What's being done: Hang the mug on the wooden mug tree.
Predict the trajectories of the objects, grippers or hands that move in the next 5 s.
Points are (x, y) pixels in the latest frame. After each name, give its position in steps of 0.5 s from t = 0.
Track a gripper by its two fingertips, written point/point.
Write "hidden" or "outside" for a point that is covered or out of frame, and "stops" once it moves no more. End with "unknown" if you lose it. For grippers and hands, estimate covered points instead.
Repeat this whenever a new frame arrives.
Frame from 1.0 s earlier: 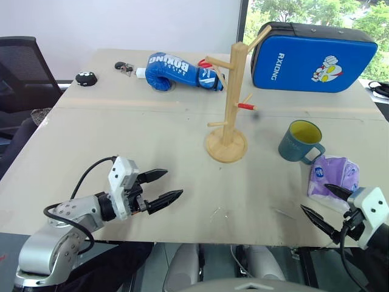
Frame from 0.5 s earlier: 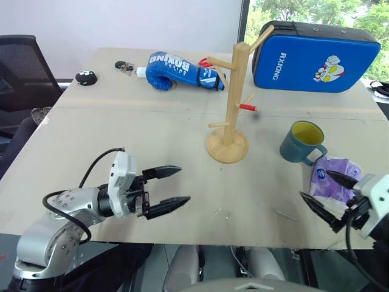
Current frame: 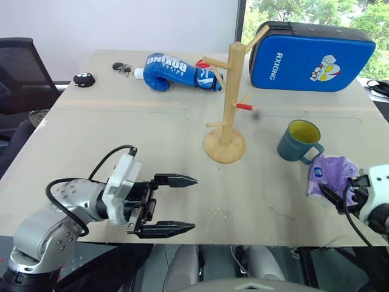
purple tissue pack: (333, 181) (340, 184) (357, 167) (359, 151) (360, 139) (360, 139) (360, 139) (360, 139) (360, 139) (360, 139) hidden
teal mug with yellow interior: (301, 142) (301, 142) (301, 142) (301, 142) (301, 142) (300, 141) (295, 142) (282, 128) (262, 125) (239, 129) (224, 134)
left gripper: (198, 182)/(196, 226) (202, 180)/(202, 225) (204, 175)/(208, 218) (206, 168)/(214, 209) (208, 163)/(219, 203) (206, 172)/(218, 212) (196, 171)/(208, 210) (172, 160)/(184, 195) (155, 160)/(166, 193) (154, 160)/(168, 192) (153, 158)/(168, 187)
right gripper: (319, 184)/(346, 177) (334, 185)/(345, 179) (340, 175)/(351, 170) (318, 167)/(339, 164) (300, 162)/(324, 161) (307, 157)/(318, 155) (306, 145)/(310, 142) (293, 124)/(296, 121) (272, 117)/(274, 112) (248, 119)/(252, 109) (239, 125)/(246, 109)

